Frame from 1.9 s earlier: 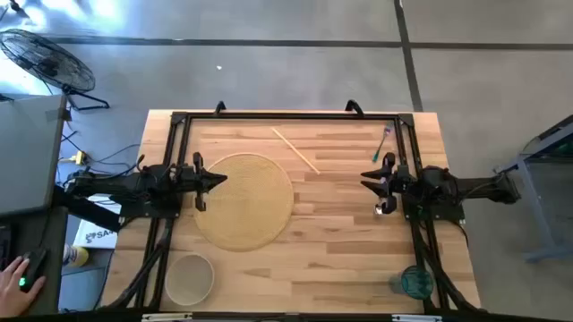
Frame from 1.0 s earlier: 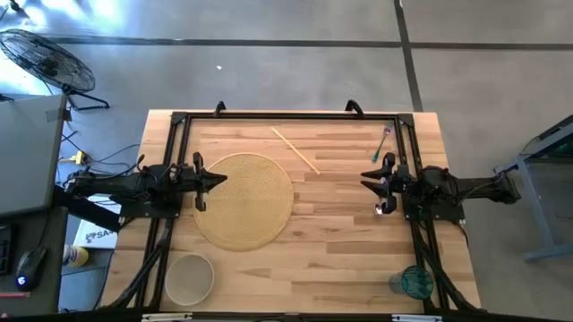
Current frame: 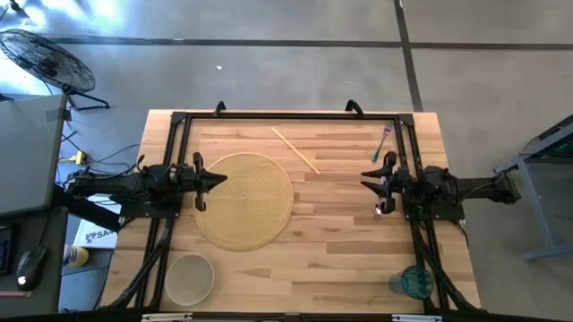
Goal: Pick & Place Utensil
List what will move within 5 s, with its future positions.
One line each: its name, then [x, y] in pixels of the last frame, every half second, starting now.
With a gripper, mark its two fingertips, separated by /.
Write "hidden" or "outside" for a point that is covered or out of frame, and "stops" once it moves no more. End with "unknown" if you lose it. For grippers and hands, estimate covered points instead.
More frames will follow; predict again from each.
robot's left gripper: [227, 179]/[227, 179] [227, 179]/[227, 179] [227, 179]/[227, 179] [227, 179]/[227, 179] [227, 179]/[227, 179] [227, 179]/[227, 179] [226, 178]/[226, 178] [218, 195]/[218, 195] [233, 228]/[233, 228] [227, 266]/[227, 266] [206, 299]/[206, 299]
robot's right gripper: [361, 181]/[361, 174] [365, 173]/[365, 167] [352, 181]/[351, 175] [355, 160]/[356, 156] [348, 160]/[351, 156] [327, 179]/[329, 173] [321, 194]/[322, 187] [323, 208]/[323, 196] [323, 212]/[323, 200] [322, 210]/[323, 198] [322, 204]/[324, 193]

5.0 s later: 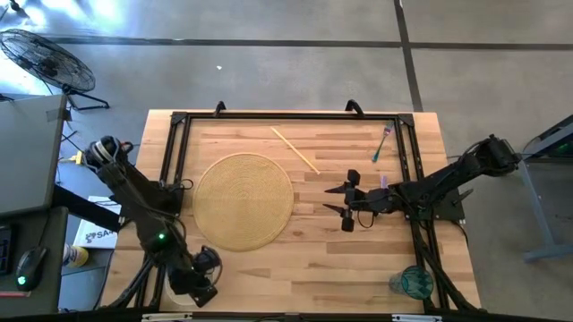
white bowl: [190, 280] [190, 280] [190, 280] [190, 280] [189, 280] [185, 265] [186, 259] [199, 244] [226, 216] [240, 199] [240, 197]
robot's left gripper: [206, 299]/[206, 299] [201, 294]/[208, 300] [202, 290]/[210, 296] [210, 295]/[211, 296] [206, 295]/[207, 295] [200, 280]/[200, 280] [194, 279]/[194, 279] [199, 273]/[199, 273] [233, 233]/[233, 233] [244, 213]/[244, 213] [242, 214]/[242, 214]

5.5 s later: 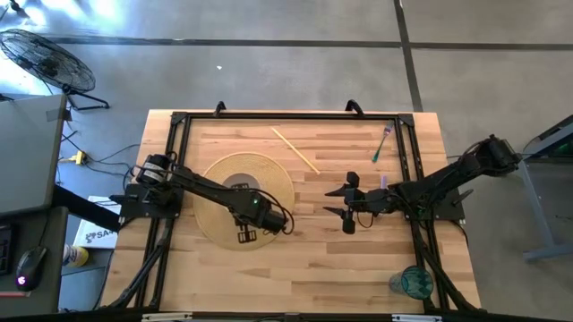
robot's left gripper: [242, 212]/[242, 213] [247, 206]/[248, 209] [241, 206]/[242, 210] [241, 208]/[241, 212] [239, 197]/[240, 201] [228, 198]/[230, 202] [226, 194]/[227, 198] [251, 195]/[253, 199] [265, 190]/[266, 194] [264, 193]/[264, 197] [242, 172]/[244, 176]
robot's right gripper: [323, 208]/[324, 196] [324, 203]/[326, 192] [324, 203]/[326, 192] [323, 205]/[325, 194] [323, 206]/[325, 194] [323, 208]/[325, 197] [323, 208]/[325, 196] [327, 206]/[329, 195] [368, 194]/[375, 186] [379, 190]/[388, 185] [377, 192]/[387, 188]

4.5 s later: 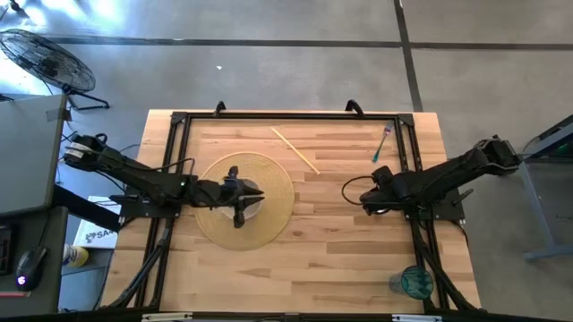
purple-handled spoon: [381, 195] [381, 195] [381, 195] [381, 195] [381, 195] [380, 195] [375, 189] [352, 175] [308, 167] [275, 166] [270, 164]
robot's left gripper: [264, 193]/[264, 197] [242, 172]/[244, 176] [238, 168]/[239, 172] [238, 168]/[239, 172] [238, 168]/[239, 172] [238, 168]/[239, 172] [238, 168]/[239, 172] [238, 168]/[239, 172] [238, 168]/[239, 172] [242, 177]/[243, 181] [245, 161]/[251, 171]
robot's right gripper: [379, 190]/[388, 185] [377, 192]/[387, 188] [377, 198]/[387, 195] [376, 195]/[383, 194] [376, 192]/[381, 191] [376, 191]/[381, 190] [374, 185]/[376, 184] [348, 170]/[350, 169] [302, 164]/[304, 162] [272, 168]/[274, 165] [271, 162]/[272, 160]

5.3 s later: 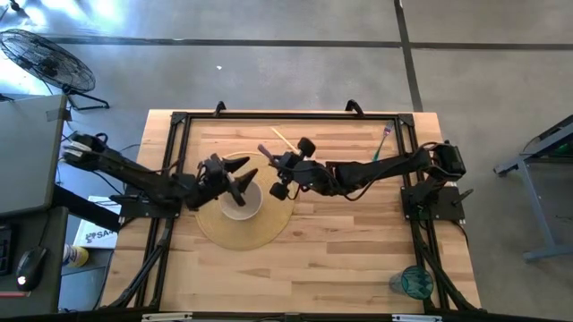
purple-handled spoon: [271, 158] [273, 157] [272, 156] [271, 154] [265, 154] [251, 168] [235, 185] stops
robot's left gripper: [250, 159]/[257, 169] [260, 148]/[270, 158] [263, 141]/[269, 149] [268, 144]/[269, 145] [264, 144]/[264, 145] [243, 152]/[243, 153] [240, 174]/[240, 175] [238, 173]/[238, 174] stops
robot's right gripper: [270, 159]/[272, 157] [273, 156]/[274, 153] [273, 156]/[274, 153] [273, 154]/[274, 151] [270, 162]/[274, 155] [265, 177]/[270, 166] [264, 184]/[268, 173] [263, 188]/[267, 177] [264, 184]/[268, 174] stops

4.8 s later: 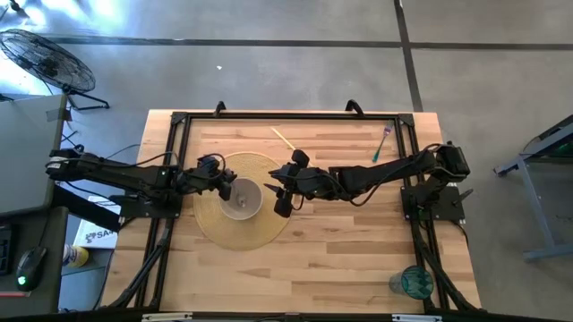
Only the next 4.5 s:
robot's left gripper: [234, 173]/[237, 175] [232, 174]/[235, 177] [231, 172]/[237, 179] [227, 176]/[233, 184] [221, 175]/[228, 184] [220, 172]/[226, 181] [219, 170]/[227, 178] [219, 170]/[227, 178] [220, 173]/[227, 182] [220, 180]/[226, 189]
robot's right gripper: [264, 183]/[268, 173] [266, 184]/[270, 174] [266, 184]/[270, 174] [266, 185]/[270, 175] [272, 176]/[277, 166] [327, 155]/[333, 148] [356, 147]/[363, 140] [366, 151]/[369, 148] [370, 152]/[370, 152] [378, 155]/[378, 155]

